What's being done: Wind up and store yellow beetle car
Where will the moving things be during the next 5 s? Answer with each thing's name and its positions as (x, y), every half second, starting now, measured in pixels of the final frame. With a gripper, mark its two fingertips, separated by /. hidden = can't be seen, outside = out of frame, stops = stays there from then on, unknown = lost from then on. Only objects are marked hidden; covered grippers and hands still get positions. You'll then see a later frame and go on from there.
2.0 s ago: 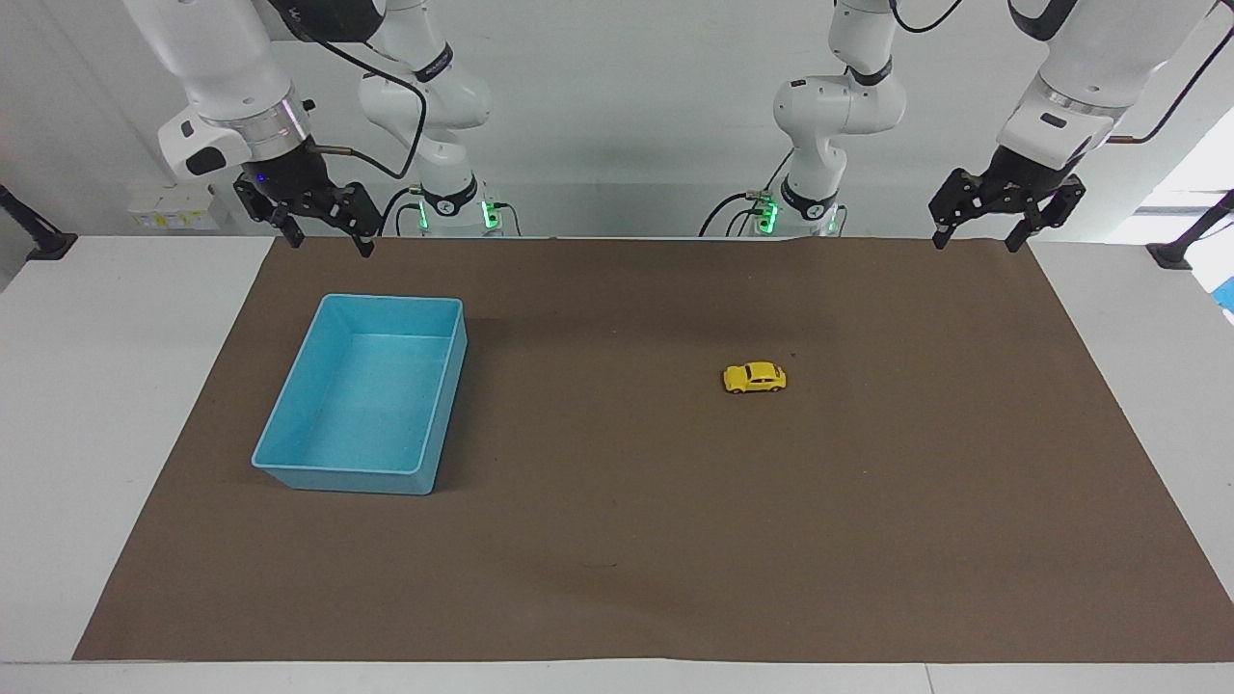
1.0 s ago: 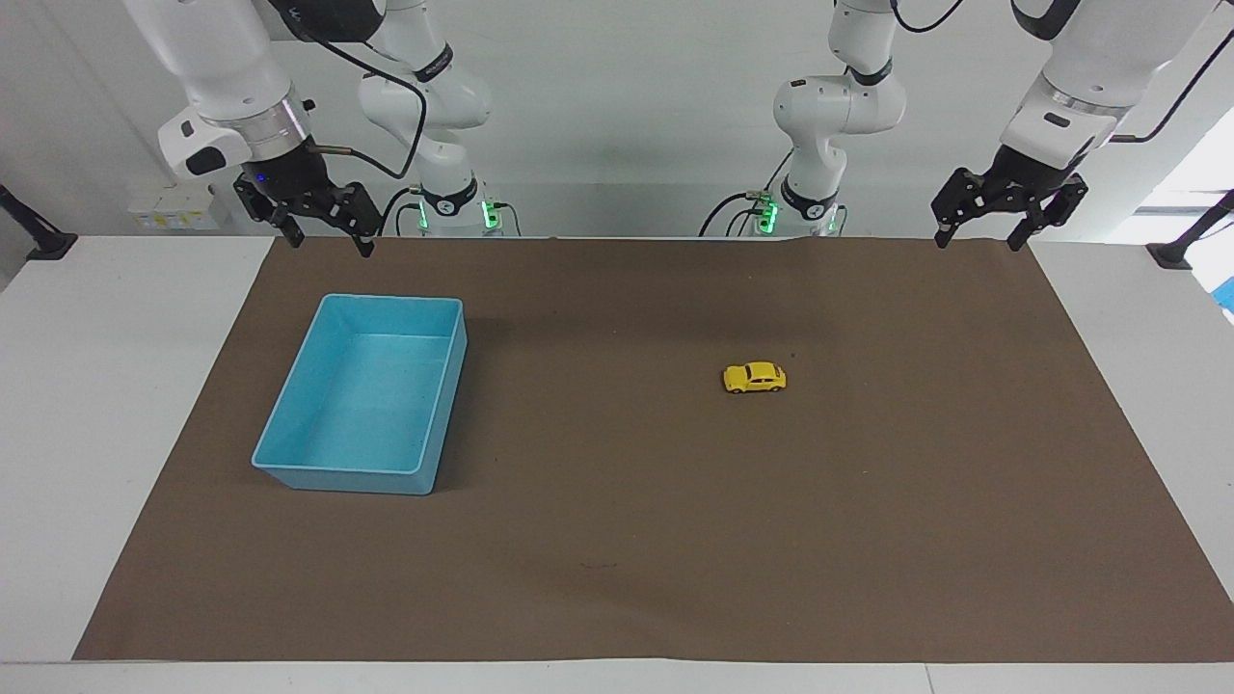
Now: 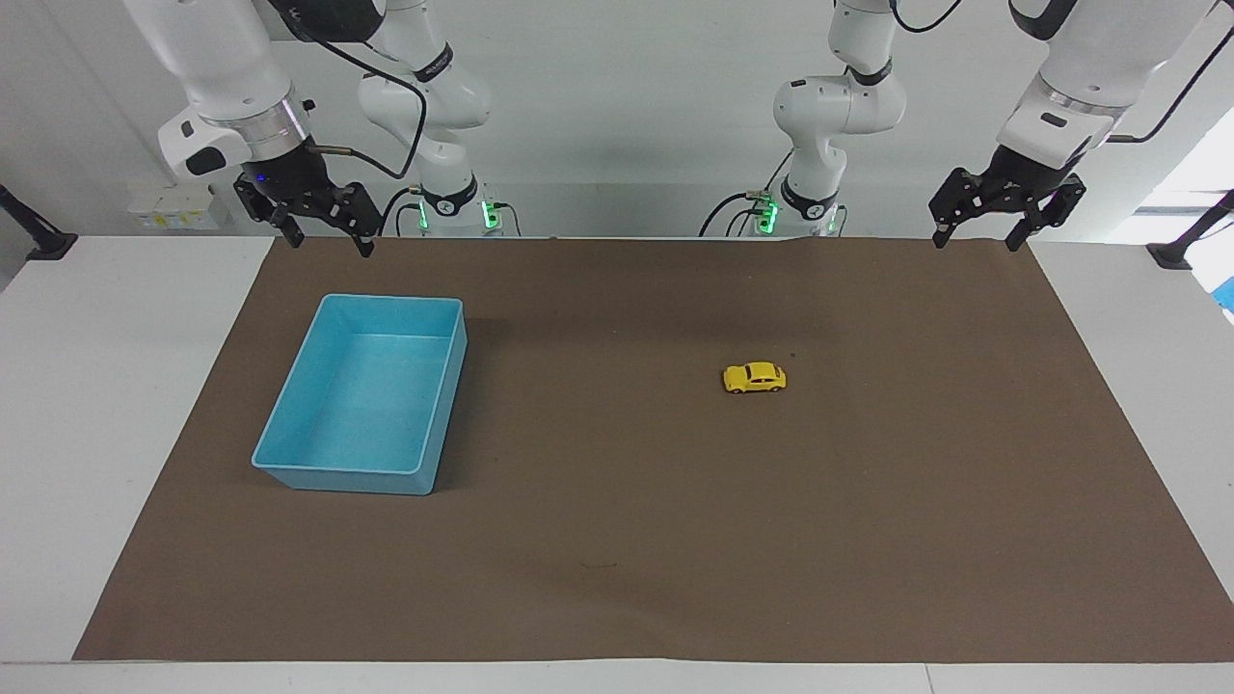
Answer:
robot's left gripper: (941, 242)/(1009, 244) (920, 247)/(982, 240) (947, 249)/(1000, 232) (930, 264)/(960, 231) (887, 316)/(891, 271) (869, 348)/(851, 302) (795, 386)/(773, 342) (768, 392)/(748, 352) (772, 393)/(750, 354) (767, 392)/(752, 366) (763, 389)/(752, 370)

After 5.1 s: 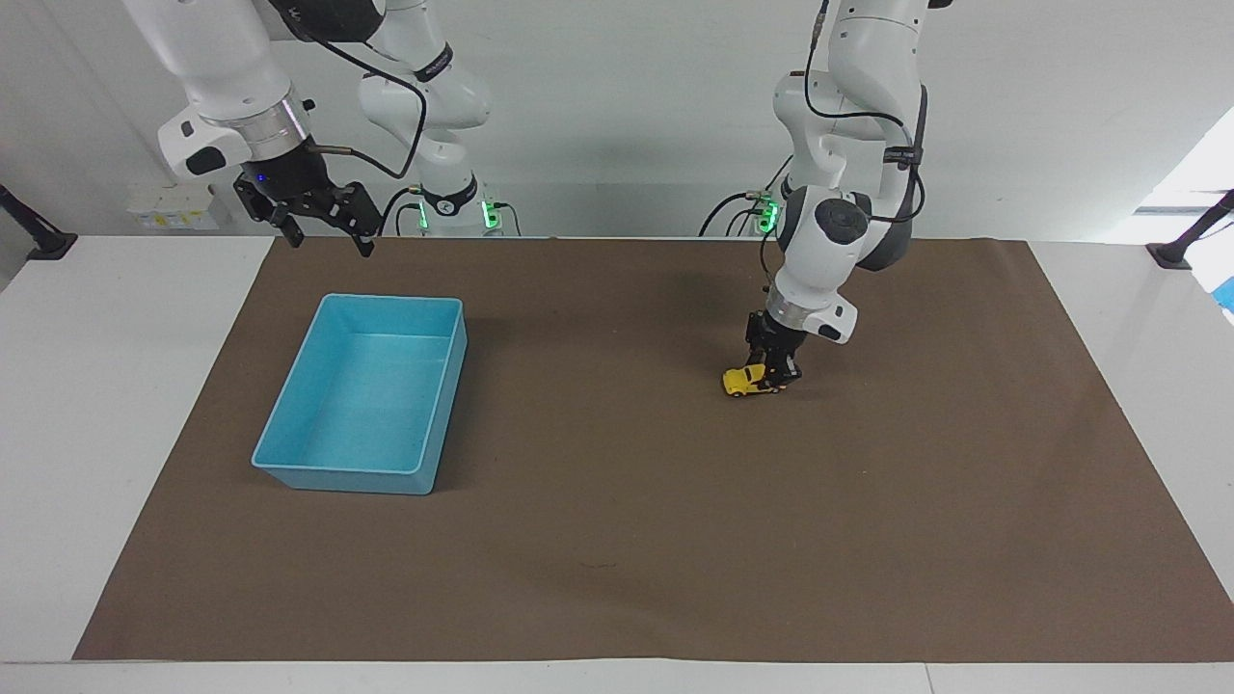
yellow beetle toy car: (754, 380) (772, 384) (820, 389) (842, 389) (782, 396) (649, 409) (494, 422) stops
robot's left gripper: (763, 389)/(753, 370) (801, 395)/(789, 375) (848, 399)/(836, 379) (860, 399)/(848, 380) (886, 409)/(858, 366) (889, 410)/(861, 366) (886, 410)/(858, 366) (885, 410)/(856, 366) (909, 401)/(877, 356) (944, 389)/(914, 342) (945, 367)/(943, 324)
robot's right gripper: (301, 242)/(366, 252) (301, 242)/(366, 252) (301, 242)/(366, 252) (301, 242)/(366, 252) (301, 242)/(366, 252) (301, 242)/(366, 252) (301, 242)/(366, 252) (294, 244)/(359, 254) (310, 277)/(375, 286) (382, 311)/(439, 332) (430, 337)/(473, 372)

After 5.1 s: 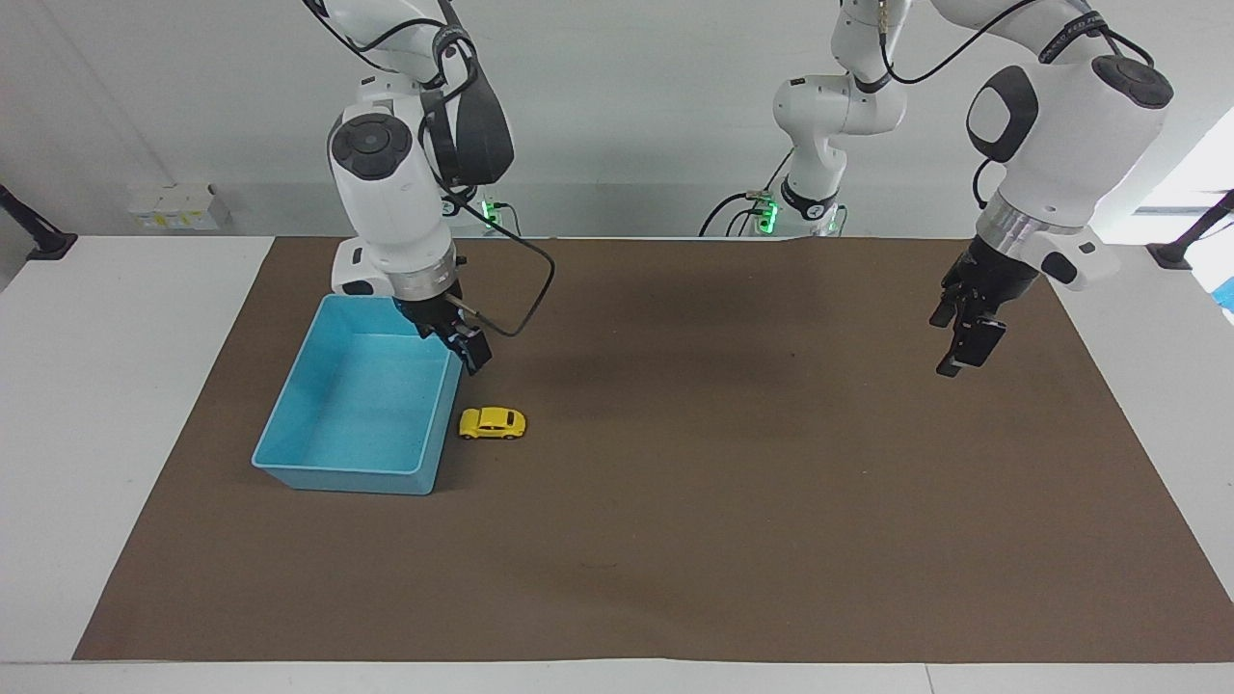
yellow beetle toy car: (492, 422) (492, 422) (492, 422) (492, 422) (500, 418) (509, 413) (507, 364) (491, 329) (448, 321) (392, 325) (352, 339)
robot's left gripper: (942, 362)/(947, 322) (920, 319)/(972, 308) (934, 283)/(998, 280) (938, 266)/(1003, 263) (931, 247)/(997, 246) (932, 244)/(998, 244) (932, 241)/(998, 241) stops
robot's right gripper: (433, 340)/(472, 377) (464, 365)/(479, 413) (491, 392)/(491, 440) (491, 401)/(489, 444) (500, 412)/(499, 434) (508, 388)/(508, 410) (501, 332)/(505, 354) (480, 314)/(491, 334) (429, 308)/(447, 324) (373, 316)/(398, 325) (349, 321)/(378, 324)

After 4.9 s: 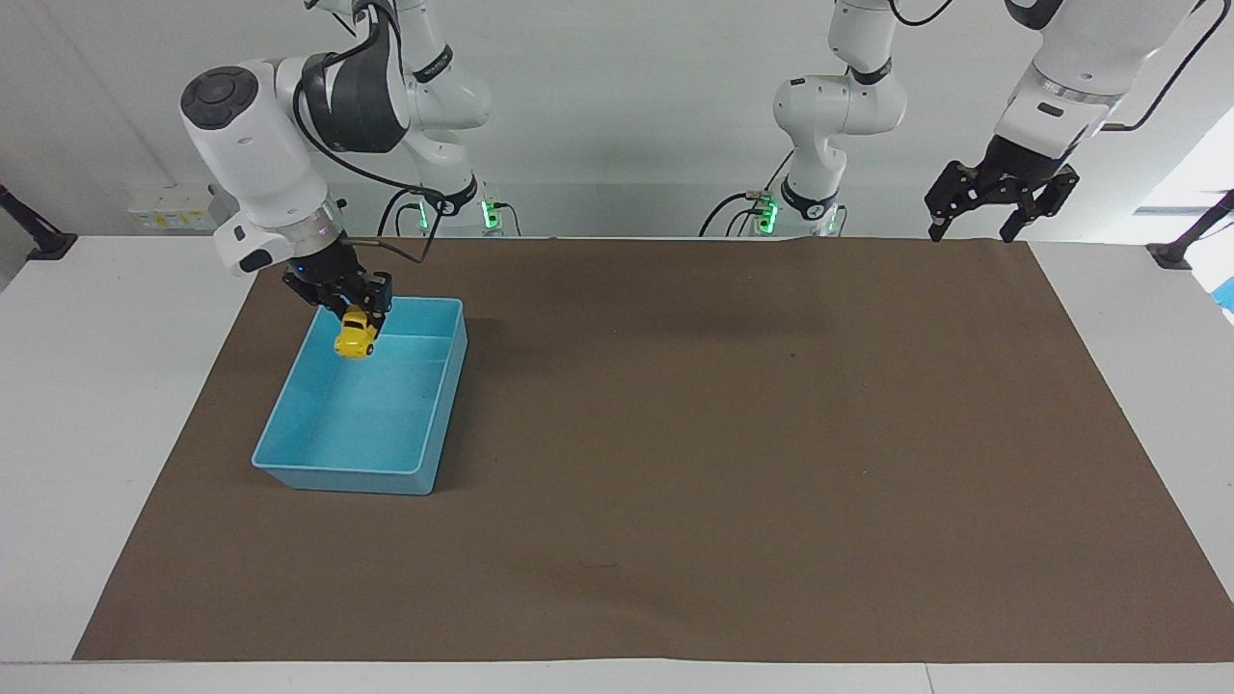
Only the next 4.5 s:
yellow beetle toy car: (357, 334) (349, 356) (362, 380) (375, 388) (382, 389) stops
robot's right gripper: (350, 319)/(378, 324) (333, 343)/(362, 343) (350, 372)/(378, 372) (368, 382)/(393, 382) (372, 383)/(403, 383) (343, 365)/(398, 365) (307, 329)/(369, 331) (285, 292)/(351, 297) (272, 249)/(341, 255) (272, 239)/(341, 246)

